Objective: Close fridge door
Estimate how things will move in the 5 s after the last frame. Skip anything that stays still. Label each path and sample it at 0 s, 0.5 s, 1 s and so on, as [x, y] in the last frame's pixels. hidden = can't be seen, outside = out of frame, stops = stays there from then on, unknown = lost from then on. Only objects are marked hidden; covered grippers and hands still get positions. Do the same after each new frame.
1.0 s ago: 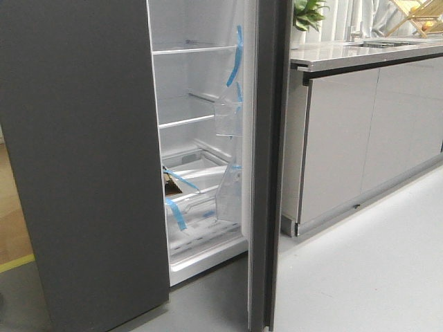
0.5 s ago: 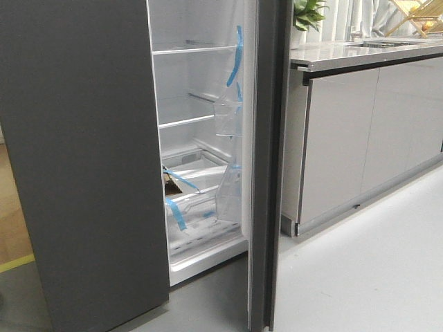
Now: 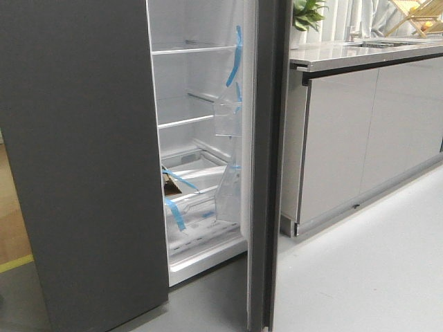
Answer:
dark gray fridge door: [260, 156] [259, 159] [259, 162] [258, 167] [262, 170] [276, 170] [289, 172] [295, 172] [301, 173] [305, 173] [305, 173]

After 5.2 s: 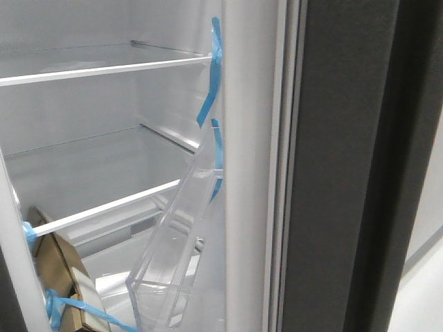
dark gray fridge door: [305, 173] [305, 173] [305, 173] [291, 172] [224, 168] [181, 165] [159, 163] stops

